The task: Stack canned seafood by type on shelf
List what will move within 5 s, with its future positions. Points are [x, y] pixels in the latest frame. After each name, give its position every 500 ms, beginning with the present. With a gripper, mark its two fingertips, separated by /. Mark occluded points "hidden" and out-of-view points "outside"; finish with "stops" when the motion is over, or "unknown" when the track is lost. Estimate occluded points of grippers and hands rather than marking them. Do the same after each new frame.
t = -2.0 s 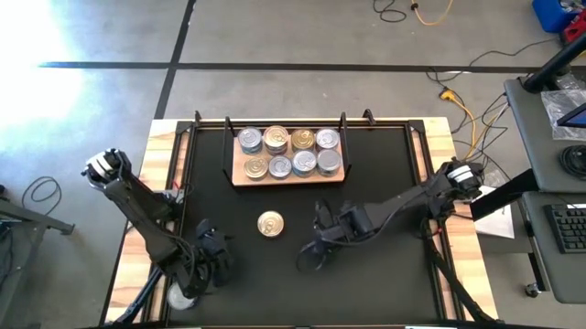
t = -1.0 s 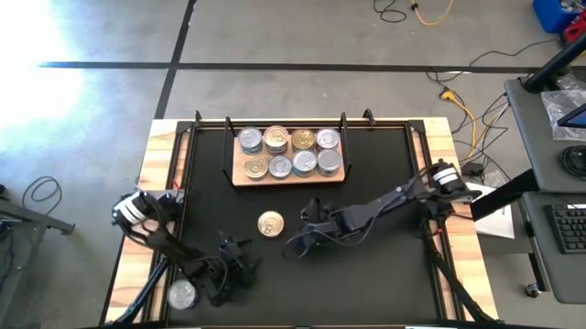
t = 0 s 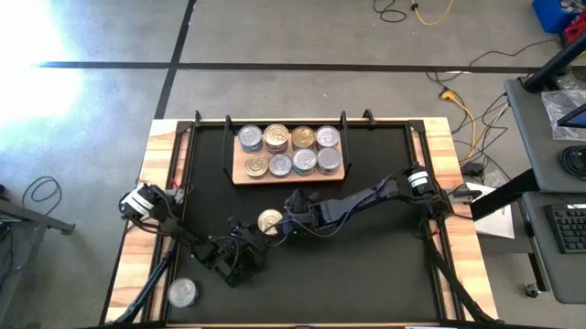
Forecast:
gold can: [270, 223] [270, 223] [272, 224] [274, 224] [277, 225] [268, 216] [261, 199] [257, 179] [255, 170] stops
left gripper: [256, 224]/[271, 240] [257, 222]/[273, 239] [259, 220]/[275, 238] [262, 218]/[279, 238] [265, 219]/[282, 238] [255, 213]/[276, 227] [248, 199]/[271, 207] [243, 182]/[268, 185] [242, 175]/[268, 174] stops
right gripper: [281, 212]/[275, 239] [281, 212]/[275, 239] [283, 214]/[277, 240] [286, 215]/[281, 241] [290, 216]/[286, 242] [294, 212]/[291, 239] [290, 196]/[289, 220] [281, 173]/[281, 193] [266, 162]/[266, 179] [265, 160]/[263, 178] [263, 158]/[262, 175]

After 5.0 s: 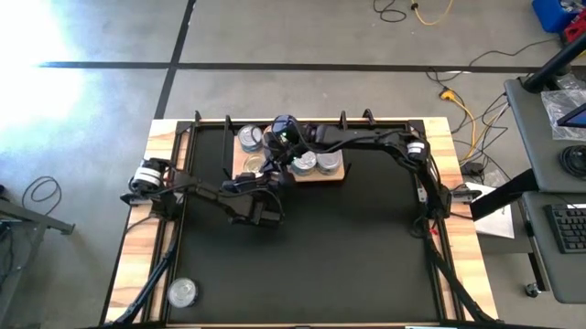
left gripper: [242, 171]/[268, 171] [241, 168]/[267, 167] [240, 165]/[267, 163] [241, 164]/[268, 163] [240, 166]/[269, 165] [238, 171]/[268, 172] [236, 177]/[267, 180] [230, 191]/[260, 195] [205, 239]/[230, 243] [186, 278]/[206, 281] [184, 278]/[204, 281]
right gripper: [263, 158]/[262, 175] [263, 155]/[262, 171] [263, 153]/[263, 168] [265, 153]/[265, 168] [265, 153]/[267, 168] [263, 153]/[273, 169] [261, 153]/[279, 170] [260, 153]/[283, 170] [265, 154]/[279, 172] [267, 156]/[274, 174] [260, 156]/[266, 173]

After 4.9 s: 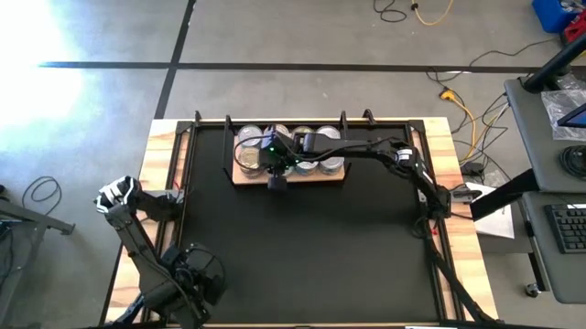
silver can: hidden hidden hidden hidden hidden hidden hidden [208, 274] [224, 270] [239, 264] [255, 266]
left gripper: [184, 278]/[204, 281] [183, 279]/[203, 281] [175, 287]/[193, 292] [172, 290]/[188, 297] [175, 287]/[189, 294] [184, 279]/[197, 290] [192, 273]/[202, 285] [193, 271]/[201, 283] [209, 268]/[215, 280] [224, 260]/[231, 274] [241, 260]/[245, 276]
right gripper: [260, 156]/[266, 174] [262, 154]/[269, 173] [267, 157]/[272, 178] [270, 160]/[273, 182] [270, 161]/[273, 184] [270, 162]/[273, 185] [270, 162]/[273, 185] [270, 163]/[273, 186] [271, 166]/[274, 189] [276, 177]/[279, 200] [286, 207]/[288, 232]

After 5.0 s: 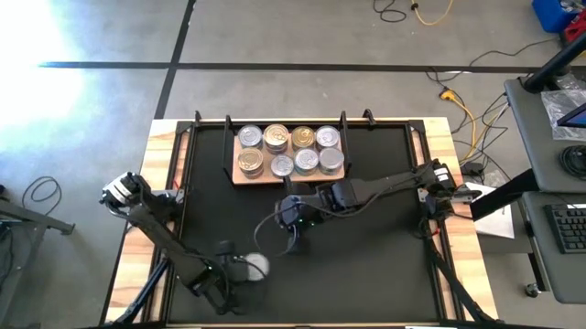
silver can: [255, 266] [285, 265] [285, 265] [285, 265] [283, 263] [282, 262] [281, 260] [280, 257] [280, 254] [282, 254] [281, 249]
left gripper: [241, 260]/[245, 276] [254, 249]/[250, 273] [266, 249]/[266, 277] [279, 249]/[274, 279] [279, 250]/[273, 277] [278, 250]/[272, 276] [277, 249]/[272, 275] [276, 245]/[272, 272] [274, 240]/[273, 269] [277, 239]/[274, 267] [273, 237]/[272, 264]
right gripper: [286, 207]/[288, 232] [296, 230]/[299, 257] [301, 250]/[304, 277] [301, 250]/[302, 277] [299, 250]/[300, 276] [297, 250]/[298, 276] [295, 250]/[296, 275] [296, 251]/[297, 276] [297, 251]/[297, 276] [299, 250]/[296, 274] [298, 244]/[292, 266]

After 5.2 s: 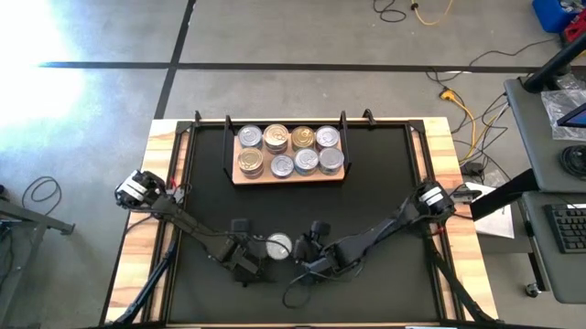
silver can: [278, 246] [278, 246] [277, 246] [275, 250] [272, 254] [271, 239] [278, 212] [277, 177] [277, 172] [277, 167] [278, 165]
left gripper: [269, 236]/[269, 261] [272, 233]/[272, 260] [277, 233]/[270, 259] [280, 238]/[267, 260] [283, 242]/[265, 261] [264, 227]/[251, 250] [250, 200]/[242, 222] [259, 171]/[255, 192] [263, 165]/[260, 184] [267, 158]/[265, 176] [270, 157]/[268, 175]
right gripper: [296, 241]/[290, 261] [294, 241]/[285, 263] [291, 239]/[277, 261] [288, 243]/[273, 265] [285, 246]/[268, 268] [283, 231]/[267, 252] [290, 204]/[274, 226] [287, 169]/[274, 191] [286, 162]/[274, 185] [285, 155]/[274, 179] [286, 153]/[275, 178]

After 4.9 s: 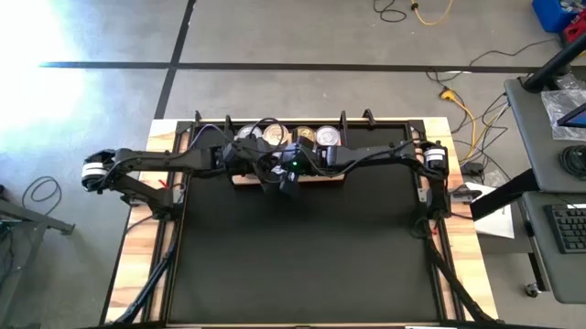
left gripper: [270, 157]/[268, 175] [271, 157]/[268, 173] [271, 154]/[267, 172] [272, 151]/[267, 172] [262, 151]/[259, 175] [266, 164]/[260, 188] [266, 165]/[259, 190] [265, 163]/[259, 190] [263, 168]/[256, 195] [259, 173]/[253, 201] [264, 187]/[253, 214]
right gripper: [286, 154]/[275, 178] [286, 153]/[275, 178] [288, 151]/[278, 178] [291, 150]/[282, 179] [292, 150]/[284, 180] [295, 151]/[282, 179] [294, 152]/[279, 179] [292, 152]/[277, 178] [299, 142]/[282, 170] [311, 148]/[297, 175] [317, 175]/[310, 200]

